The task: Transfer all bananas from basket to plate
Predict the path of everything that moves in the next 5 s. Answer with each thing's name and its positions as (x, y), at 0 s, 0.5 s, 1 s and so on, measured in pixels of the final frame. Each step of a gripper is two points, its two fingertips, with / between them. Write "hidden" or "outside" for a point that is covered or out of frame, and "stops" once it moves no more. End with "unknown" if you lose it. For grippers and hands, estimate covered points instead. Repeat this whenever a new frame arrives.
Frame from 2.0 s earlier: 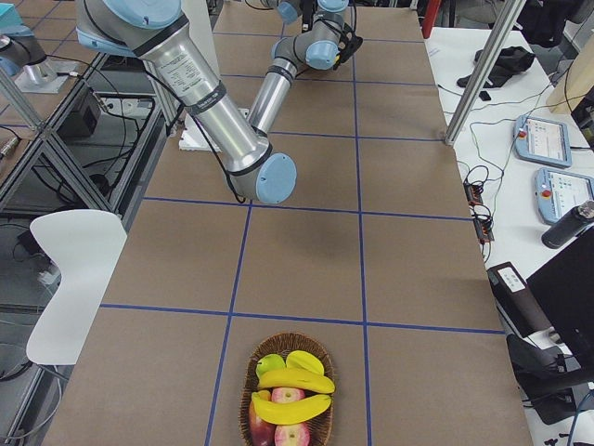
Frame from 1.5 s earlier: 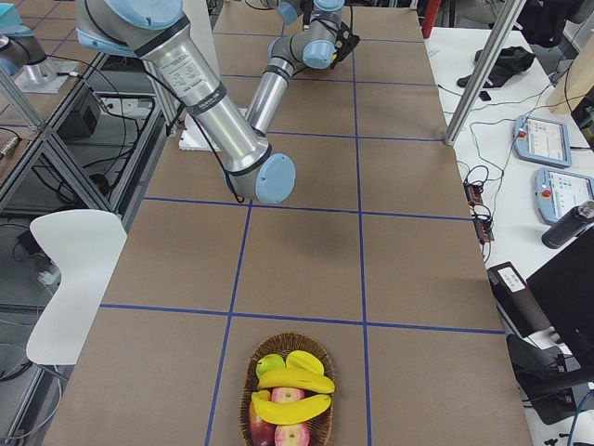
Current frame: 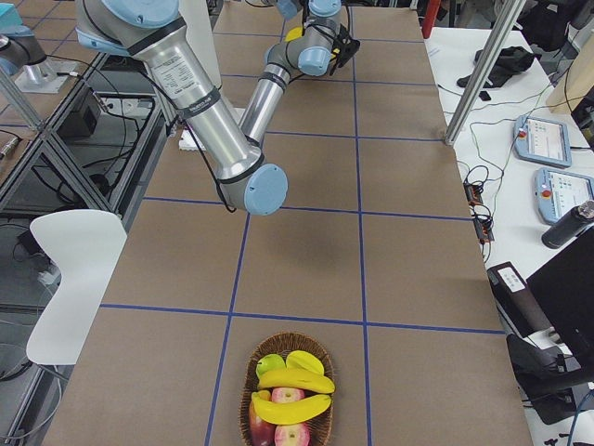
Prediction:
curved yellow banana: (303, 35) (307, 31) (312, 26) (318, 21) (320, 25) (319, 31) (319, 33) (318, 36) (319, 37) (319, 41) (318, 45)
robot's left gripper: (303, 43)/(304, 38) (303, 39)/(304, 35) (311, 24)/(314, 21) (312, 21)/(314, 19) (313, 29)/(315, 28) (312, 32)/(313, 32) (310, 36)/(311, 35) (312, 37)/(313, 37) stops
robot's right gripper: (337, 49)/(319, 68) (352, 76)/(333, 95) (360, 102)/(342, 120) (361, 118)/(343, 136) (362, 120)/(344, 138) (362, 120)/(344, 138) (362, 120)/(344, 138) (363, 118)/(344, 136) stops

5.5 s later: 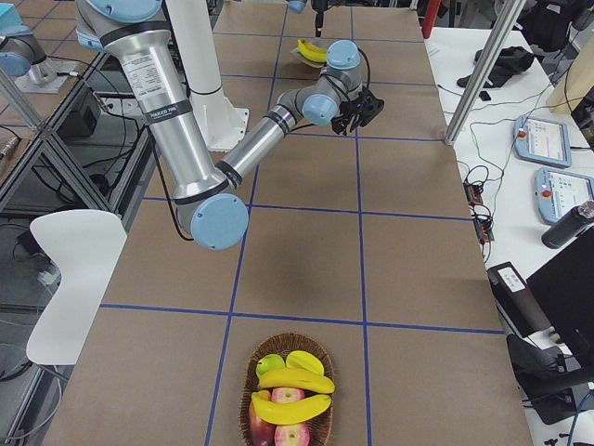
robot's left gripper: (316, 38)/(317, 38) (324, 28)/(325, 28) (339, 18)/(339, 21) (344, 8)/(341, 15) (344, 5)/(341, 12) (343, 3)/(340, 10) stops
robot's right gripper: (363, 115)/(345, 133) (363, 121)/(345, 139) (368, 146)/(354, 167) (363, 192)/(354, 216) (348, 256)/(340, 283) (330, 305)/(319, 335) (296, 332)/(285, 363) (280, 344)/(269, 376) (281, 354)/(270, 387) (286, 358)/(275, 390) (287, 362)/(277, 391)

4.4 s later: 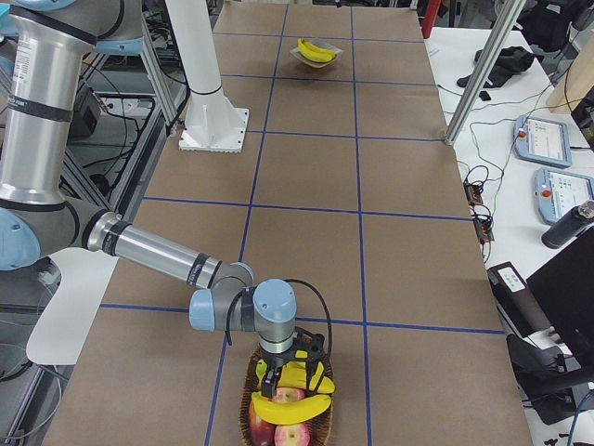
long yellow banana: (296, 379) (296, 379) (296, 379) (299, 377) (303, 374) (301, 375) (313, 351) (336, 306) (359, 262) (358, 218) (352, 175)
robot's left gripper: (341, 0)/(338, 7) (340, 0)/(337, 7) outside/(336, 7) outside/(336, 6) outside/(336, 6) outside/(337, 6) outside/(337, 5) (338, 2)/(336, 7) (343, 3)/(344, 5) (351, 8)/(354, 7) (356, 14)/(361, 13)
robot's right gripper: (284, 358)/(274, 391) (288, 361)/(278, 390) (287, 363)/(277, 390) (285, 369)/(279, 384) (290, 358)/(285, 373) (287, 361)/(283, 377) (285, 357)/(282, 373) (309, 323)/(307, 338) (343, 259)/(344, 271) (353, 204)/(355, 214) (344, 161)/(346, 168)

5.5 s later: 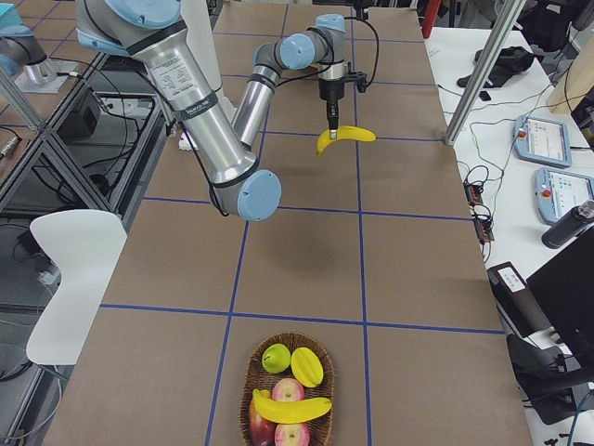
long yellow banana: (345, 136) (340, 116) (335, 95) (330, 75) (331, 67) (332, 61) (333, 57) (335, 53) (336, 50) stops
robot's left gripper: (358, 21)/(364, 21) (354, 28)/(360, 28) (350, 32)/(358, 29) (346, 40)/(354, 34) (343, 46)/(350, 39) (339, 49)/(345, 43) (335, 52)/(342, 46) stops
robot's right gripper: (332, 132)/(332, 138) (324, 109)/(325, 116) (322, 86)/(323, 95) (317, 71)/(317, 81) (316, 61)/(315, 71) (319, 53)/(318, 64) (322, 47)/(321, 59) (322, 44)/(321, 55) stops

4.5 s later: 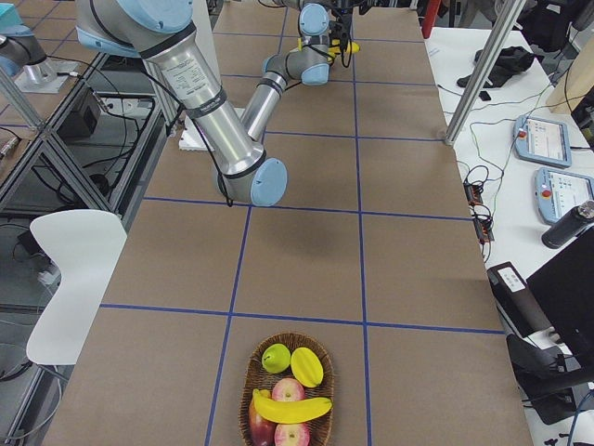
long yellow banana: (336, 48) (335, 48) (335, 47) (333, 46) (328, 41) (324, 36) (324, 37) (325, 37) (326, 35) stops
robot's left gripper: (337, 55)/(341, 50) (337, 55)/(341, 51) (337, 54)/(340, 52) (335, 53)/(338, 50) (331, 46)/(334, 44) (328, 43)/(330, 42) (328, 43)/(329, 45) (329, 41)/(329, 45) (327, 35)/(326, 41) stops
robot's right gripper: (321, 40)/(320, 52) (321, 40)/(320, 52) (320, 37)/(319, 51) (319, 30)/(317, 57) (322, 49)/(319, 75) (335, 78)/(330, 104) (344, 105)/(339, 130) (346, 114)/(341, 139) (347, 118)/(342, 143) stops

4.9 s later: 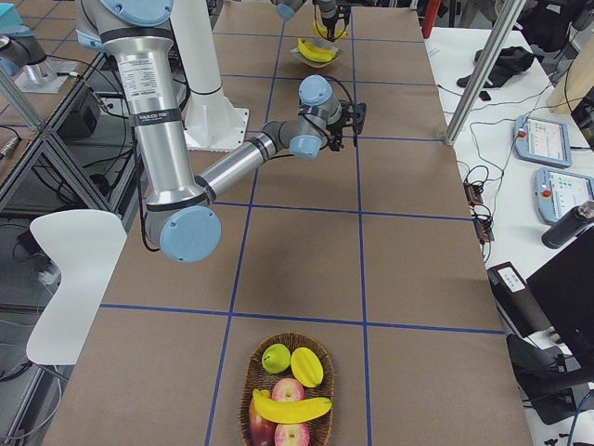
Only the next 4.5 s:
long yellow banana: (329, 33) (328, 37) (326, 42) stops
robot's left gripper: (332, 34)/(331, 41) (329, 41)/(328, 48) (328, 42)/(327, 48) (329, 36)/(327, 51) (332, 30)/(330, 45) (337, 25)/(335, 38) (336, 20)/(334, 32) stops
robot's right gripper: (347, 121)/(341, 146) (347, 121)/(341, 146) (347, 120)/(342, 144) (347, 118)/(342, 143) (348, 117)/(342, 142) (352, 140)/(346, 165) (349, 196)/(345, 223) (341, 270)/(333, 301) (300, 340)/(288, 376) (262, 369)/(247, 406)

